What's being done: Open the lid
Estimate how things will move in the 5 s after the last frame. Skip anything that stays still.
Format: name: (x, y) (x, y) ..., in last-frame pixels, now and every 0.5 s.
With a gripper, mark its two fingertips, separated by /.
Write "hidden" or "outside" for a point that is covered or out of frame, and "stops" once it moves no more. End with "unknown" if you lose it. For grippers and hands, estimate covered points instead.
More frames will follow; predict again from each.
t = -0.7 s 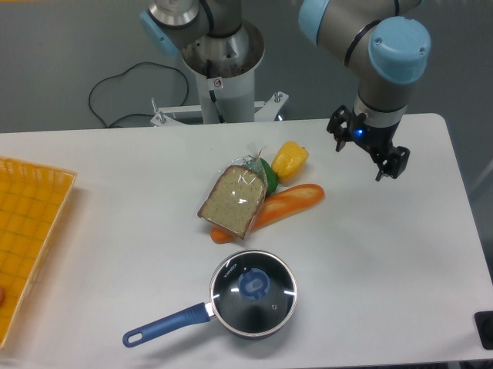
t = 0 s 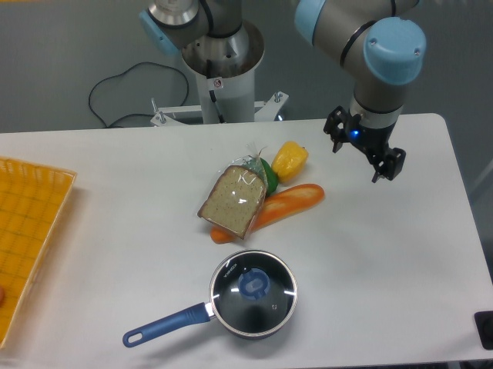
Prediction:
gripper: (376, 178)/(339, 151) (367, 175)/(331, 148) (352, 183)/(312, 161) (349, 186)/(307, 168) (330, 199)/(287, 185) (303, 213)/(259, 202) (283, 227)/(240, 215) (289, 242)/(246, 229) (283, 251)/(241, 237) (277, 261)/(234, 247) (278, 271)/(235, 257)

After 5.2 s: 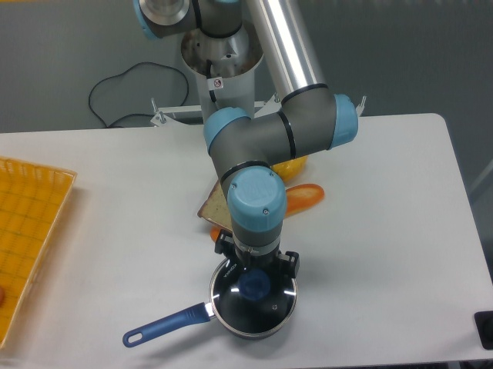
glass pot lid with blue knob: (253, 293) (253, 293) (253, 293) (253, 293) (253, 293) (253, 293) (253, 293) (253, 292) (252, 290) (251, 287) (254, 280)
gripper: (279, 275)/(236, 261) (278, 283)/(235, 269) (278, 286)/(234, 272) (276, 290)/(232, 277) (275, 292)/(231, 279) (271, 293)/(231, 281) (272, 291)/(231, 278) (270, 291)/(234, 280) (267, 290)/(238, 281) (265, 289)/(238, 281) (266, 281)/(238, 272)

